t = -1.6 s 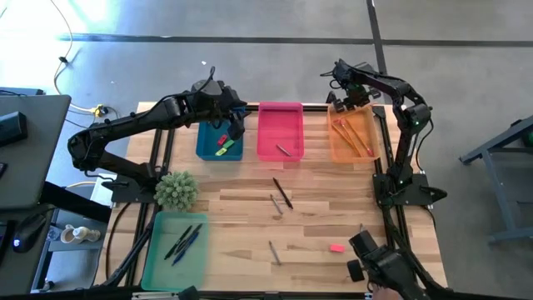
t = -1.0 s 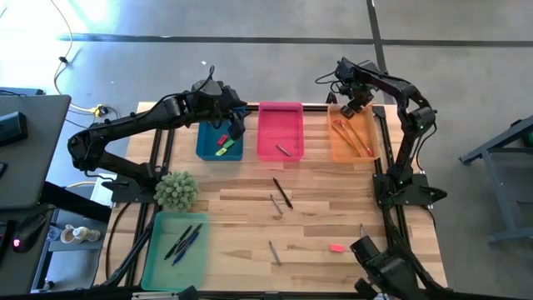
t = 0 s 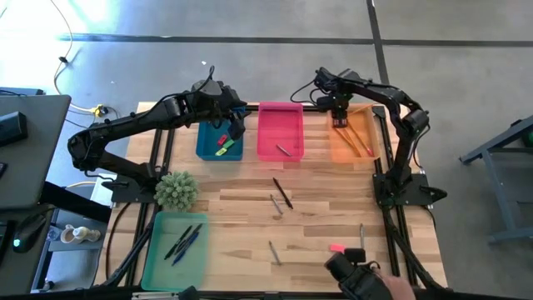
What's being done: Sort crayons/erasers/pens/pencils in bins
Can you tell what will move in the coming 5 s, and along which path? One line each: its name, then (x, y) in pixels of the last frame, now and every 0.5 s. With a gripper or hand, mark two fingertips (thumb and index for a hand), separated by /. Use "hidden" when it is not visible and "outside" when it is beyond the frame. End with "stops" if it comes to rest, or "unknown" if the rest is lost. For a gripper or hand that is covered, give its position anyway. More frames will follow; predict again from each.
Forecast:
orange pencil: (355, 111) (355, 111) (356, 111) (356, 111) (356, 112) (359, 114) (365, 118) (352, 133) (348, 138) stops
human hand: (375, 272)/(382, 269) (374, 269)/(380, 265) (372, 267)/(378, 262) (371, 264)/(374, 258) (372, 266)/(376, 260) (376, 271)/(380, 265) (385, 283)/(390, 277) outside outside outside outside
robot's right gripper: (338, 117)/(337, 112) (340, 119)/(339, 114) (342, 120)/(341, 115) (344, 120)/(343, 116) (345, 118)/(345, 116) (347, 116)/(347, 116) (350, 119)/(350, 118) (344, 118)/(345, 118) (341, 117)/(341, 117) (341, 128)/(342, 127) (339, 129)/(344, 127)

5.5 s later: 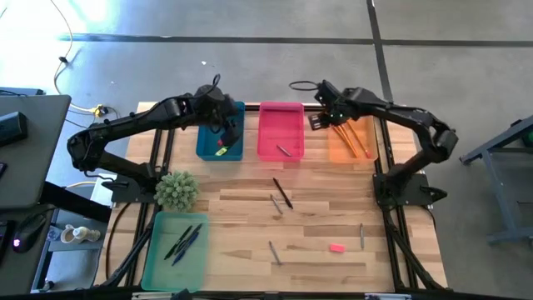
robot's left gripper: (238, 114)/(241, 122) (237, 125)/(240, 132) (237, 135)/(239, 142) (238, 150)/(241, 156) (239, 160)/(241, 167) (238, 163)/(241, 171) (238, 165)/(241, 173) (238, 165)/(241, 172) (238, 165)/(241, 172) (235, 167)/(237, 174) (224, 176)/(226, 183)
robot's right gripper: (323, 123)/(330, 122) (306, 149)/(312, 147) (311, 176)/(317, 172) (329, 205)/(335, 201) (337, 229)/(343, 225) (352, 228)/(358, 224) (359, 229)/(365, 226) (360, 232)/(366, 229) (357, 233)/(364, 231) (358, 234)/(362, 233) (359, 232)/(359, 232)

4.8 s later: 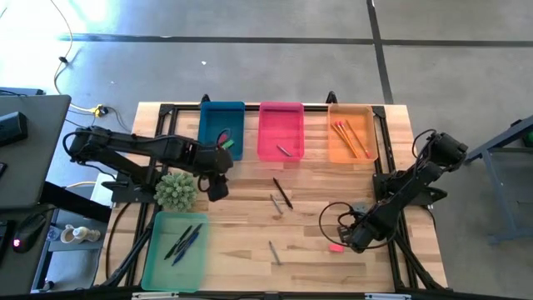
robot's left gripper: (225, 172)/(227, 180) (219, 182)/(221, 190) (220, 184)/(222, 192) (219, 185)/(221, 193) (222, 183)/(224, 190) (241, 169)/(243, 176) (250, 148)/(252, 156) (249, 138)/(251, 146) (254, 144)/(255, 151) (245, 151)/(247, 158) (243, 164)/(246, 171)
robot's right gripper: (359, 232)/(360, 232) (352, 230)/(352, 230) (335, 217)/(335, 217) (322, 206)/(322, 206) (304, 184)/(304, 184) (284, 143)/(284, 143) (284, 131)/(284, 131) (284, 142)/(284, 142) (283, 141)/(288, 138) (286, 148)/(291, 143) (309, 190)/(312, 183)

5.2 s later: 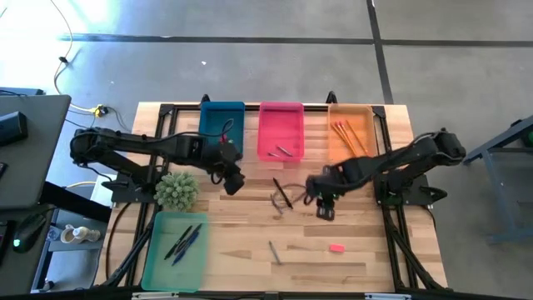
pink eraser: (336, 247) (336, 247) (336, 247) hidden hidden hidden hidden hidden (303, 242) (285, 223) (274, 207)
robot's left gripper: (241, 170)/(245, 176) (227, 179)/(231, 186) (227, 181)/(231, 188) (227, 181)/(231, 188) (227, 181)/(231, 188) (226, 182)/(230, 188) (218, 188)/(222, 195) (218, 200)/(220, 208) (234, 209)/(235, 217) (242, 212)/(241, 221) (251, 200)/(252, 208)
robot's right gripper: (317, 203)/(319, 195) (334, 229)/(336, 221) (342, 244)/(344, 233) (340, 252)/(341, 241) (339, 254)/(339, 243) (339, 251)/(339, 243) (338, 248)/(338, 244) (328, 253)/(329, 249) (303, 245)/(304, 241) (284, 228)/(286, 224) (271, 213)/(273, 209)

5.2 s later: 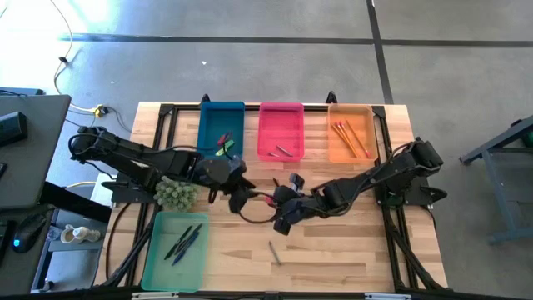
pink eraser: (269, 200) (265, 183) (264, 176) hidden hidden hidden hidden hidden hidden (230, 149) (229, 148)
robot's left gripper: (255, 190)/(257, 197) (257, 173)/(261, 178) (259, 169)/(263, 173) (261, 171)/(264, 174) (263, 171)/(263, 172) (255, 161)/(255, 161) (237, 139)/(238, 140) (222, 128)/(222, 129) (219, 127)/(223, 130) (218, 134)/(224, 138) (224, 150)/(229, 156)
robot's right gripper: (270, 204)/(271, 200) (267, 185)/(268, 181) (263, 177)/(264, 173) (262, 174)/(263, 171) (262, 174)/(263, 169) (263, 173)/(266, 163) (271, 155)/(276, 145) (275, 146)/(278, 136) (276, 143)/(280, 133) (277, 151)/(281, 143) (280, 162)/(287, 155)

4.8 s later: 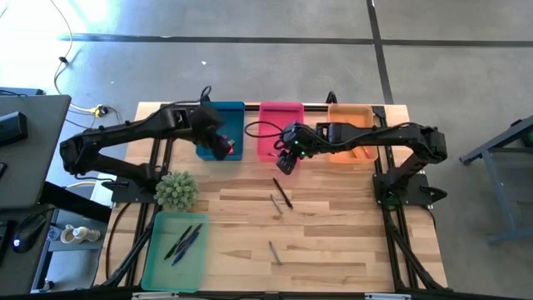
robot's left gripper: (221, 139)/(226, 143) (224, 164)/(227, 170) (219, 182)/(220, 189) (215, 181)/(216, 188) (207, 175)/(210, 181) (206, 174)/(208, 180) (206, 174)/(209, 180) (206, 173)/(209, 179) (203, 186)/(205, 193) stops
robot's right gripper: (278, 157)/(284, 149) (280, 171)/(287, 165) (275, 185)/(282, 180) (268, 173)/(275, 165) (270, 197)/(278, 191) (272, 208)/(281, 203) (274, 211)/(282, 206) (279, 210)/(283, 208) stops

